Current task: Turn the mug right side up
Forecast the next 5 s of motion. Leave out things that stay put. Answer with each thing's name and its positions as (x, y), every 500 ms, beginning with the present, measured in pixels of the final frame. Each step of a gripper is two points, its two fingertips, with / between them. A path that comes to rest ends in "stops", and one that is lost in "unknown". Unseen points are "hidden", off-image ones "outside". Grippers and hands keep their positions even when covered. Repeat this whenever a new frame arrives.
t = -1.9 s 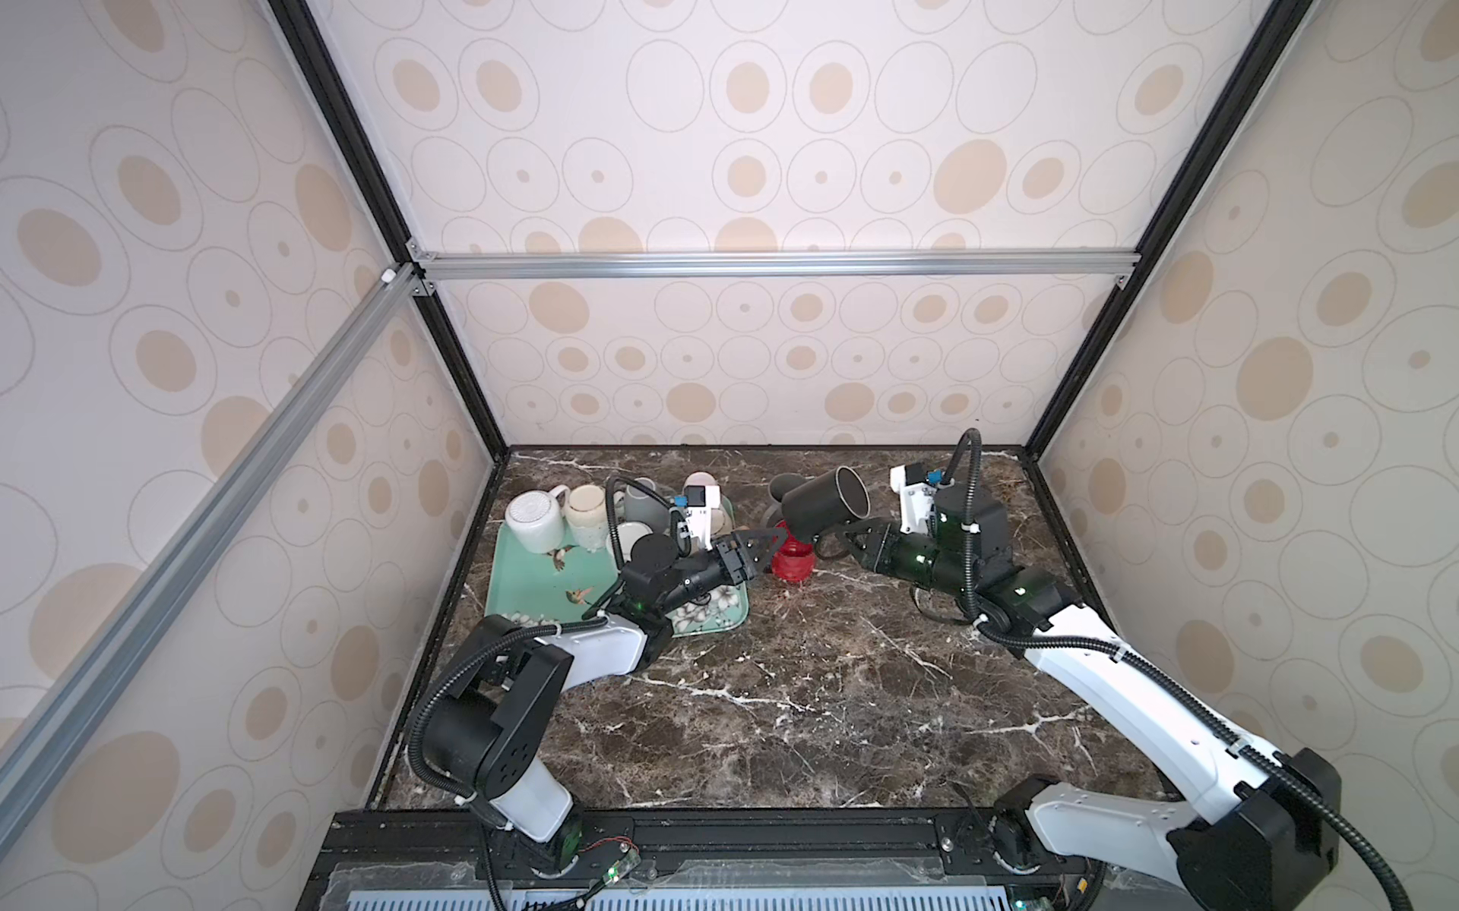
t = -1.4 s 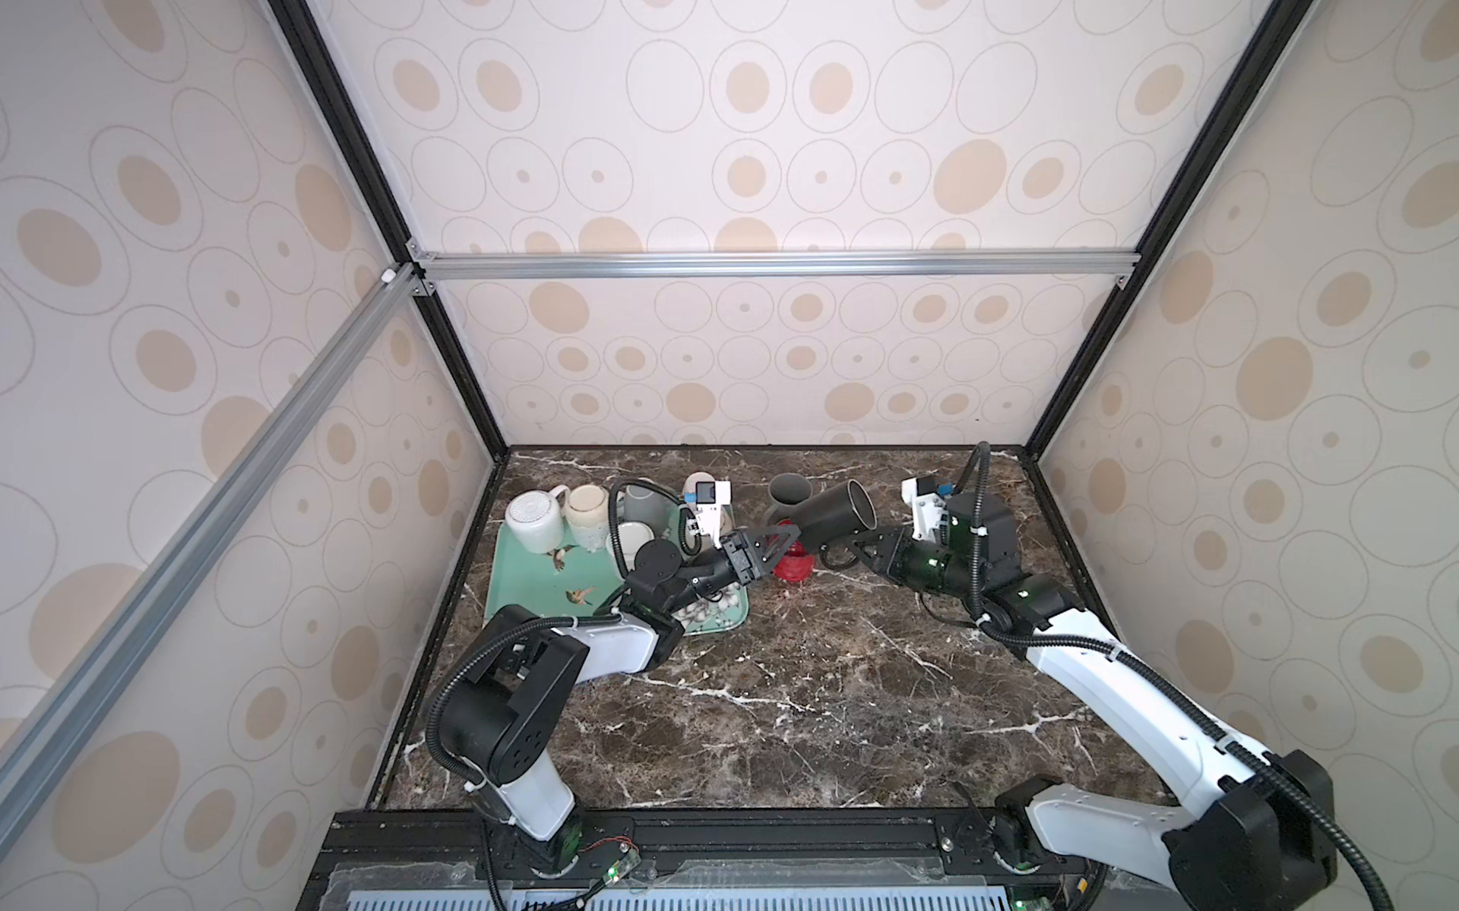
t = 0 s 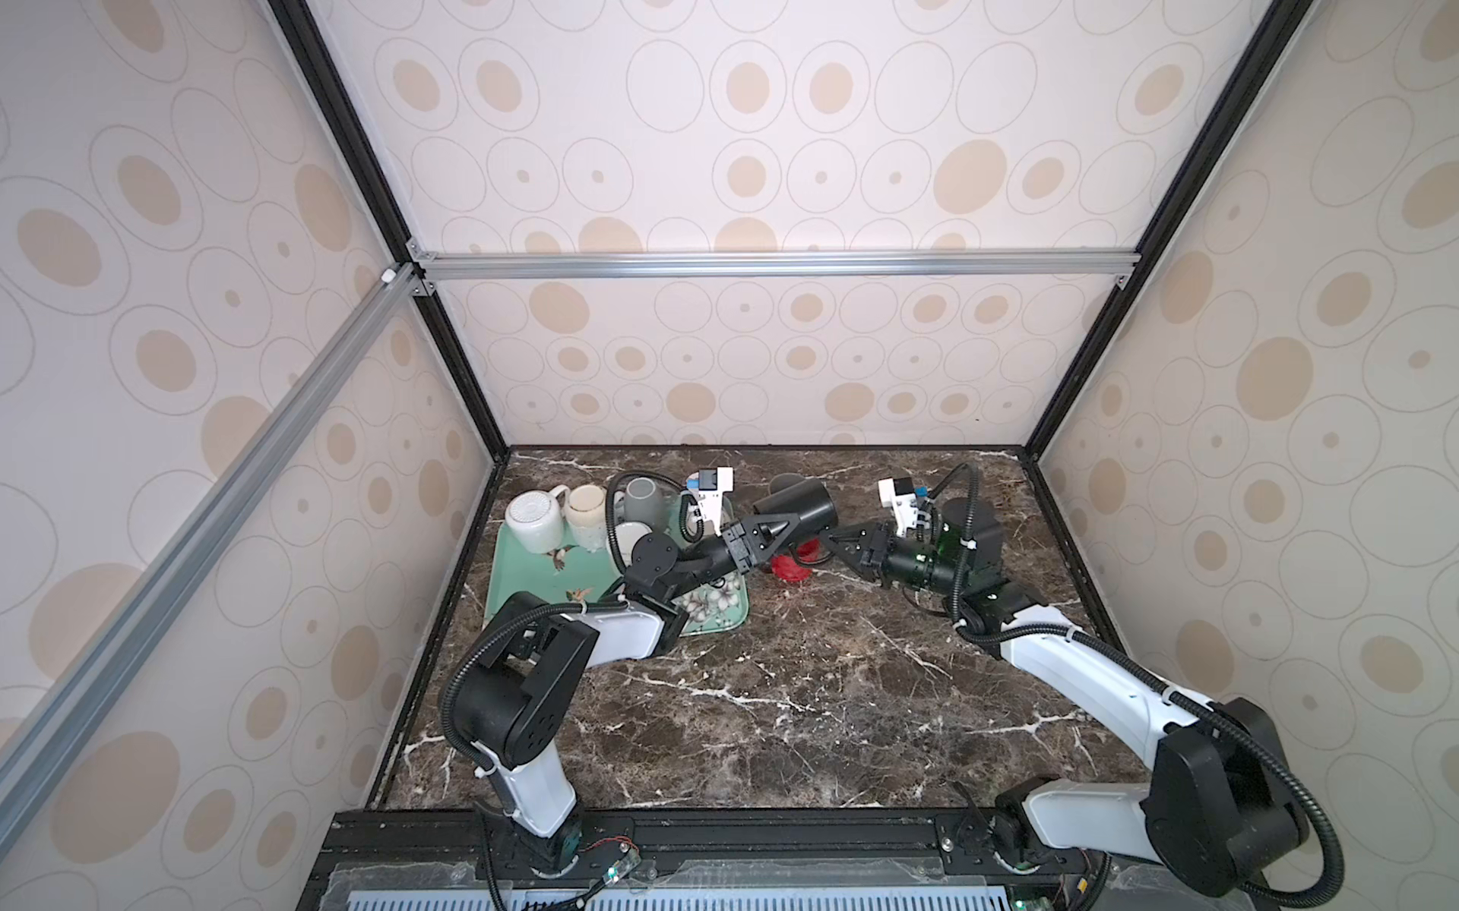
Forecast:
black mug: (796, 512) (793, 517) (782, 519) (778, 550) (775, 581) hidden hidden hidden hidden hidden hidden
left gripper: (793, 517)/(800, 526) (796, 524)/(802, 533) (780, 540)/(789, 547) (775, 564)/(784, 568) (770, 588)/(780, 590) (782, 592)/(793, 594) (782, 592)/(793, 594) (782, 590)/(795, 593) (780, 588)/(799, 592) stops
right gripper: (823, 535)/(821, 544) (825, 542)/(830, 560) (862, 533)/(866, 549) (873, 544)/(879, 560) (884, 556)/(891, 572) (907, 560)/(914, 578) (905, 560)/(912, 578) (901, 560)/(908, 578) stops

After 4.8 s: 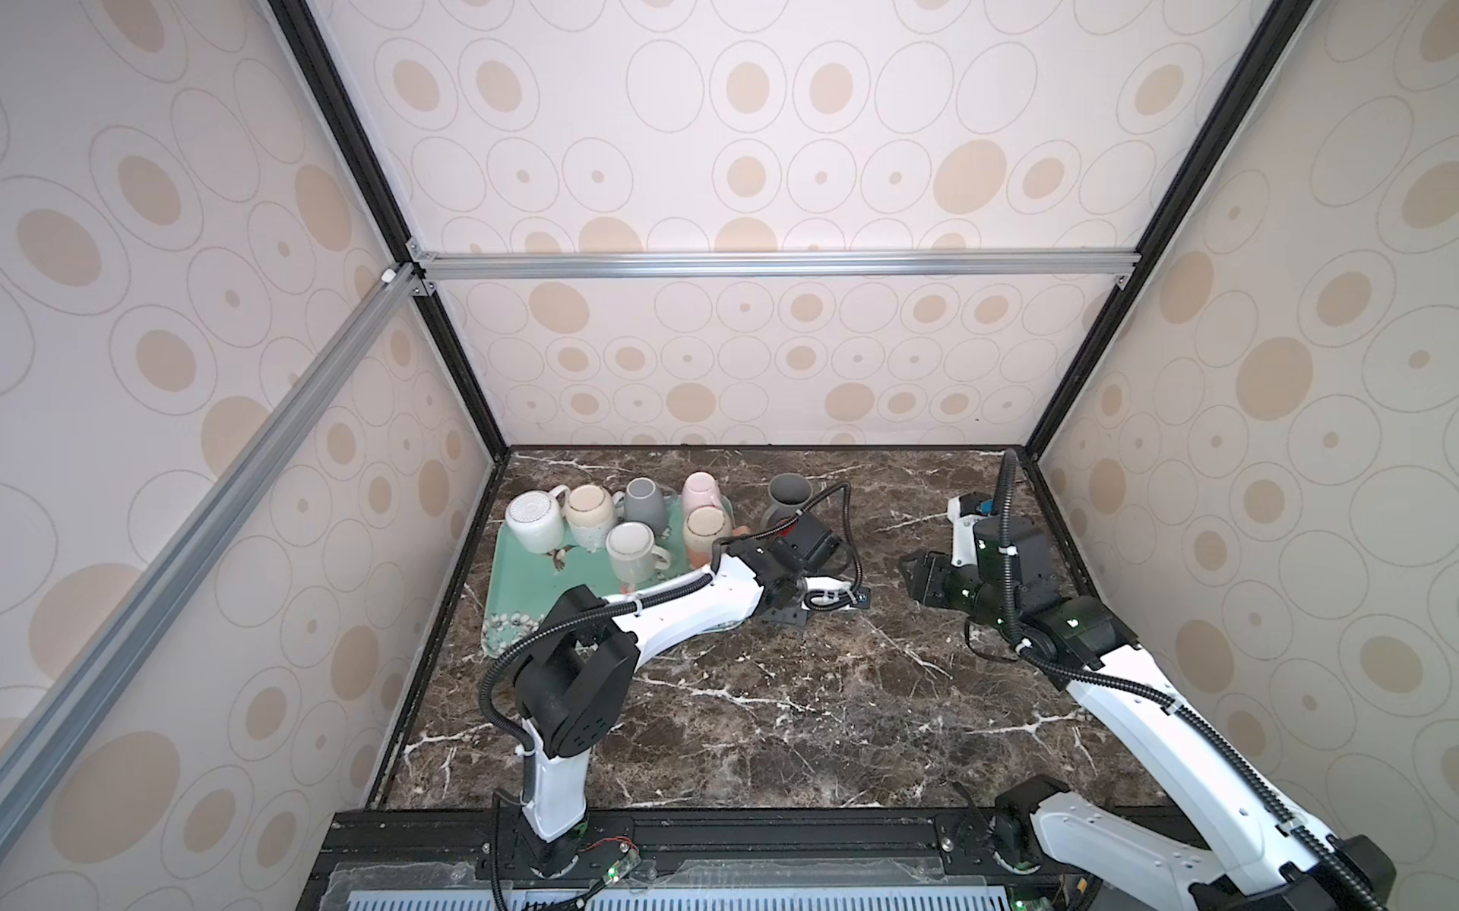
peach and cream mug: (709, 535) hidden hidden (714, 540) (714, 540) (712, 540) (704, 551) (693, 580) (688, 597) stops
left gripper: (780, 583)/(807, 590) (776, 572)/(805, 583) (740, 558)/(766, 566) (697, 544)/(717, 545) (686, 541)/(703, 541) (682, 547)/(695, 552) (662, 544)/(674, 550) (654, 544)/(668, 554) (652, 546)/(664, 558) (657, 577)/(671, 588) (666, 582)/(680, 591)
right gripper: (896, 560)/(903, 578) (883, 555)/(890, 573) (833, 535)/(839, 558) (769, 512)/(775, 539) (723, 503)/(732, 527) (711, 503)/(721, 525) (703, 522)/(715, 542) (695, 551)/(706, 570) (689, 585)/(700, 604) (696, 586)/(708, 606) (705, 593)/(720, 613)

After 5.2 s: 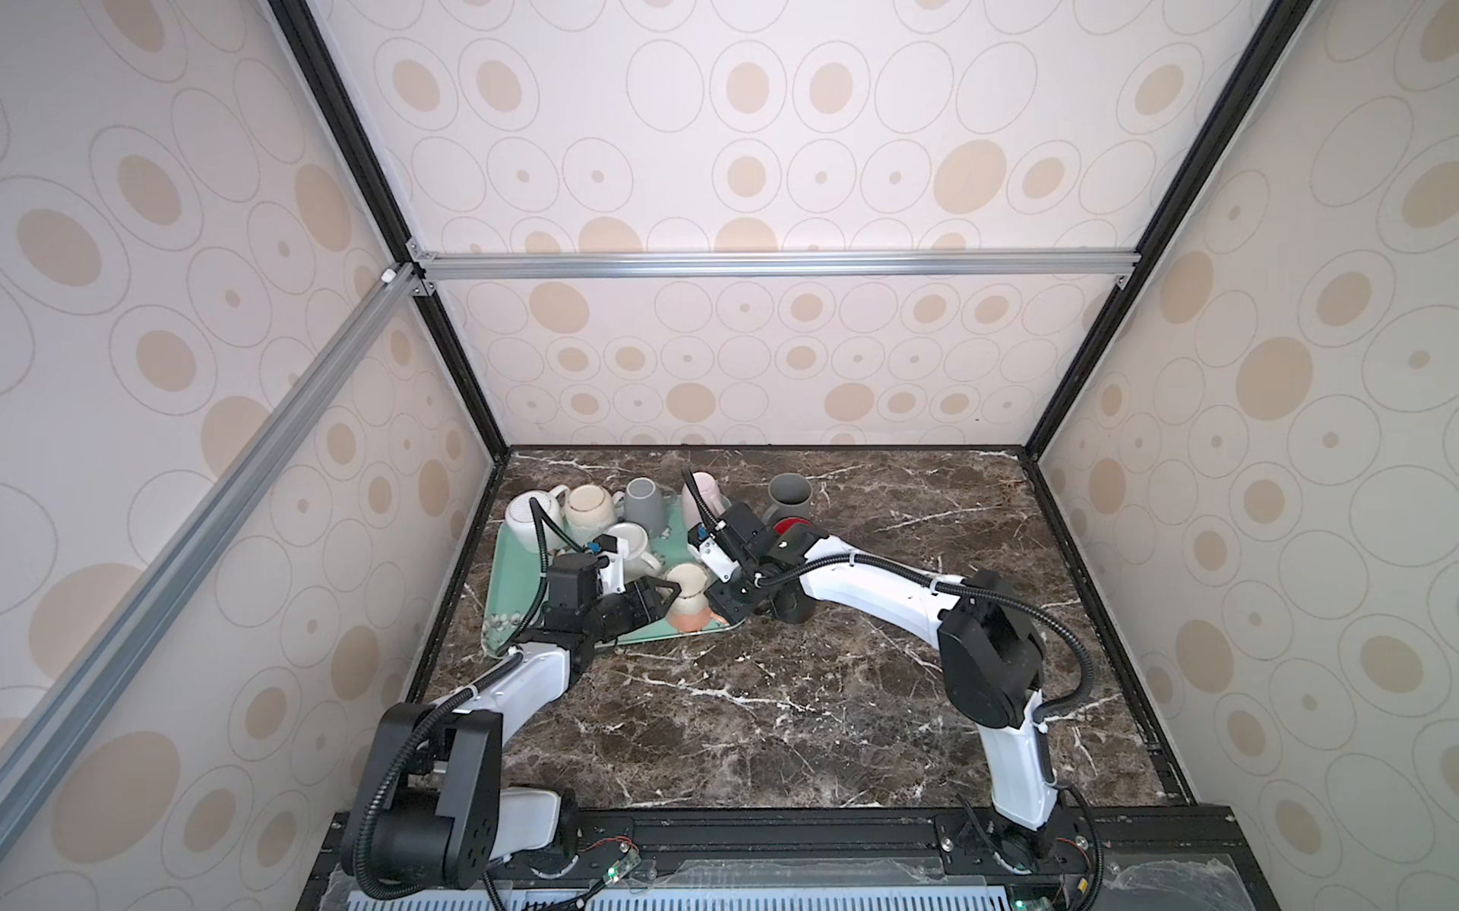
peach and cream mug: (689, 597) (689, 594) (693, 585) (741, 555) (789, 524) (818, 504) (817, 501) (815, 500) (812, 510) (786, 493) (761, 519)
left gripper: (668, 581)/(682, 590) (666, 574)/(682, 583) (663, 569)/(679, 578) (682, 551)/(695, 560) (700, 533)/(711, 542) (726, 519)/(735, 528) (763, 511)/(773, 521) (795, 505)/(804, 513) (801, 510)/(810, 517) (779, 505)/(788, 512) (749, 543)/(759, 549)
right gripper: (707, 594)/(723, 615) (702, 604)/(716, 619) (709, 601)/(718, 613) (753, 578)/(759, 588) (797, 554)/(800, 564) (823, 539)/(824, 548) (822, 538)/(822, 547) (821, 537)/(821, 547) (822, 539)/(826, 552) (845, 534)/(852, 552) (855, 533)/(862, 552)

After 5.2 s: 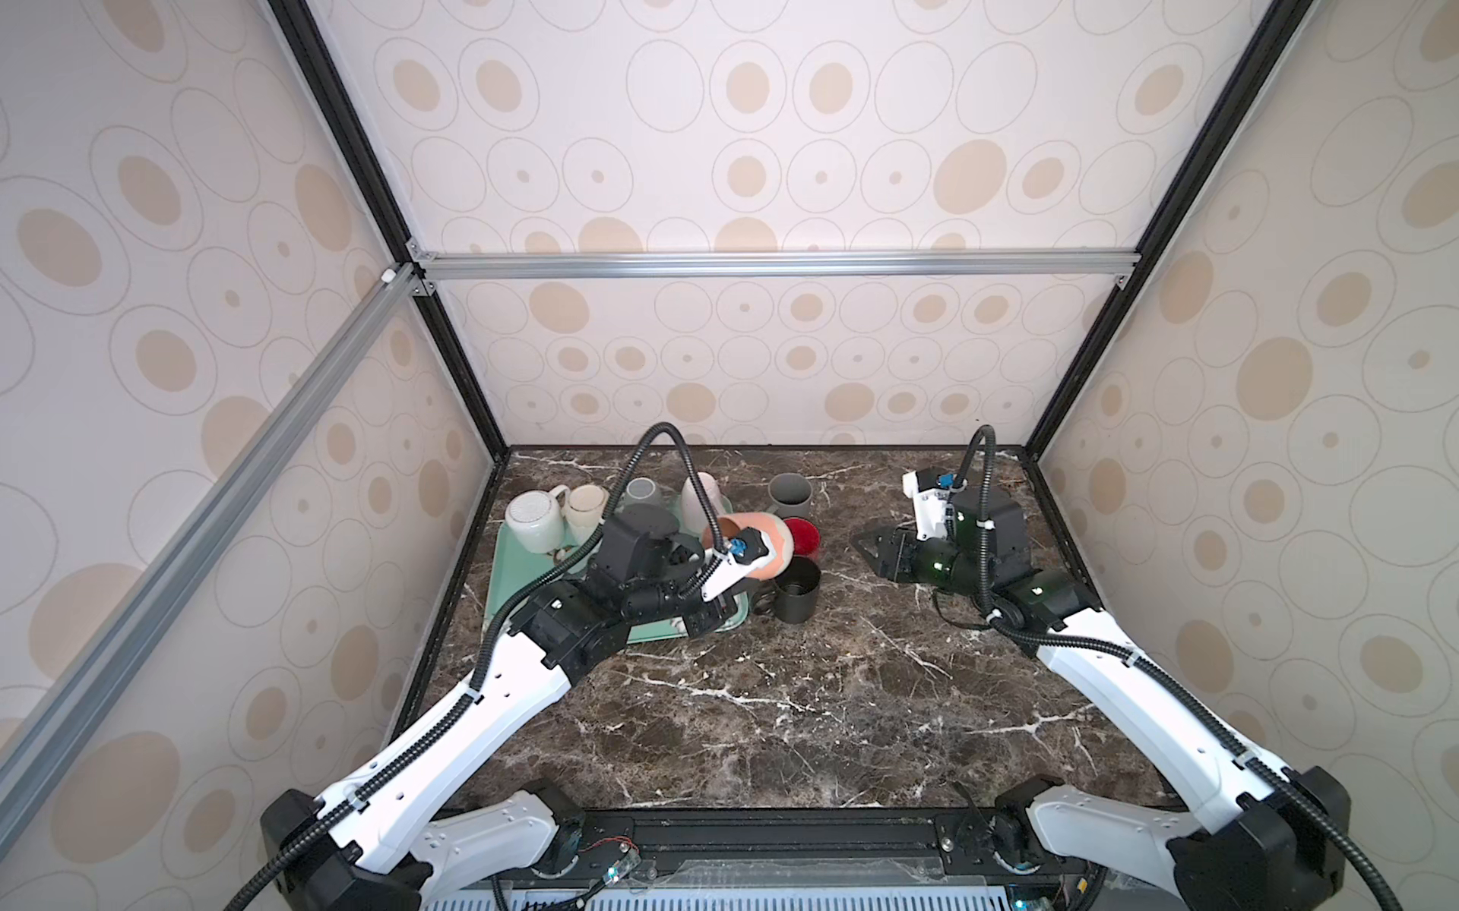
peach and cream mug: (757, 547) (780, 619) (796, 640) hidden hidden hidden hidden (787, 633) stops
left gripper: (739, 572)/(750, 578) (766, 635)/(777, 640) (780, 647)/(791, 651) (783, 644)/(794, 648) (783, 640)/(797, 644) (780, 634)/(803, 641) (780, 626)/(807, 635) (768, 598)/(795, 606) (704, 571)/(730, 566) (630, 549)/(650, 543) (612, 542)/(628, 547)
right gripper: (853, 535)/(859, 553) (859, 542)/(866, 560) (864, 544)/(871, 563) (869, 548)/(876, 566) (875, 552)/(882, 570) (878, 553)/(884, 572) (878, 553)/(884, 572) (868, 554)/(875, 573) (821, 556)/(828, 576) (729, 548)/(740, 572) (689, 551)/(701, 572)

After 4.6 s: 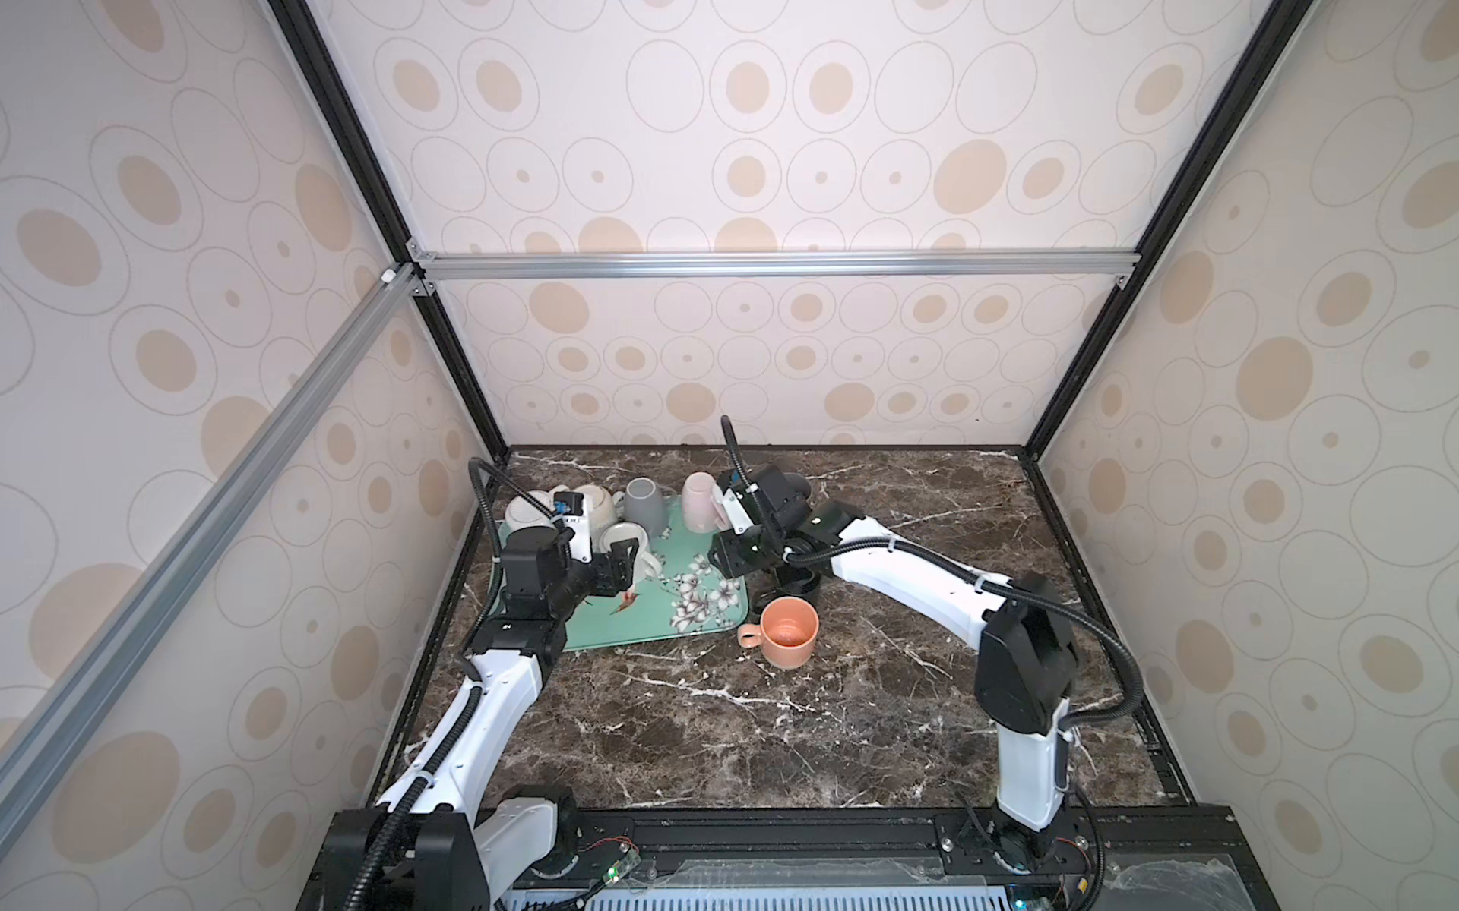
white mug with red interior: (629, 551) (629, 551) (629, 551) (637, 554) (655, 563) (673, 571) (702, 565) (746, 537) (790, 509) (811, 492) (798, 493)
left gripper: (620, 547)/(638, 542) (610, 540)/(626, 548) (601, 534)/(614, 554) (598, 534)/(609, 561) (606, 542)/(615, 568) (613, 551)/(621, 574) (633, 552)/(639, 575) (670, 543)/(674, 567) (707, 534)/(709, 558) (741, 523)/(743, 547) (765, 511)/(772, 532)
right gripper: (709, 547)/(720, 569) (684, 552)/(696, 573) (658, 557)/(671, 576) (649, 565)/(662, 582) (665, 576)/(677, 590) (681, 588)/(691, 599) (708, 586)/(716, 595) (751, 564)/(757, 573) (795, 542)/(798, 551) (815, 527)/(817, 536) (803, 525)/(803, 534)

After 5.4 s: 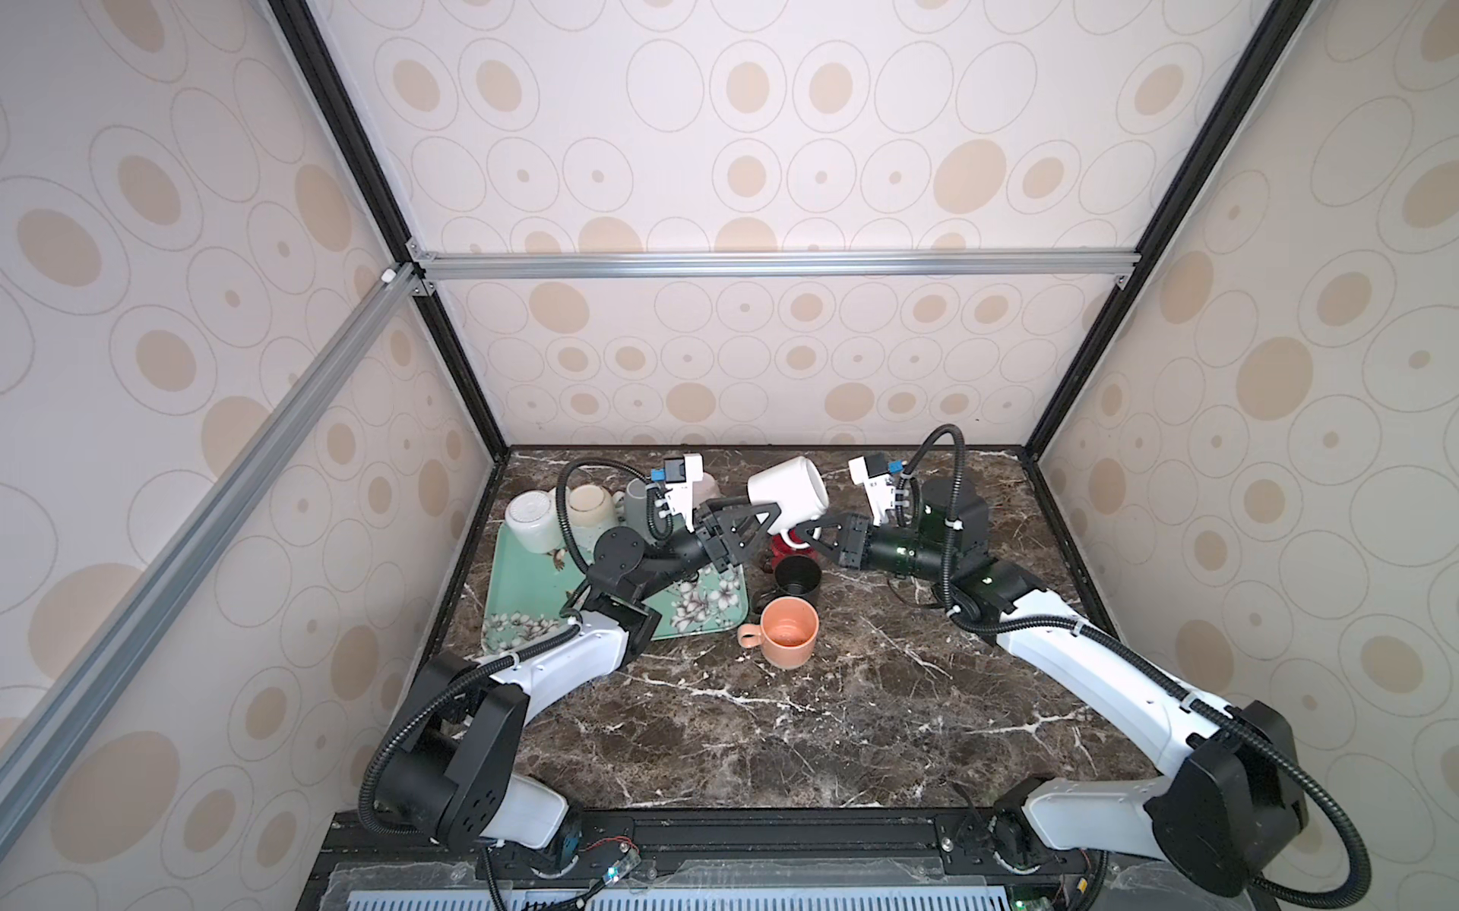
white mug with red interior: (789, 496) (789, 496) (807, 494) (818, 469) (850, 496) (882, 524) hidden (857, 544) stops
left gripper: (773, 503)/(777, 519) (777, 501)/(787, 508) (800, 496)/(809, 506) (818, 471)/(828, 481) (849, 499)/(859, 507) (880, 526)/(891, 533) (866, 533)/(880, 540) (857, 542)/(870, 549) (854, 541)/(869, 549) stops
right gripper: (796, 528)/(796, 537) (796, 528)/(796, 537) (807, 531)/(809, 542) (869, 540)/(875, 558) (911, 559)/(919, 578) (953, 578)/(962, 599) (932, 583)/(941, 601) stops

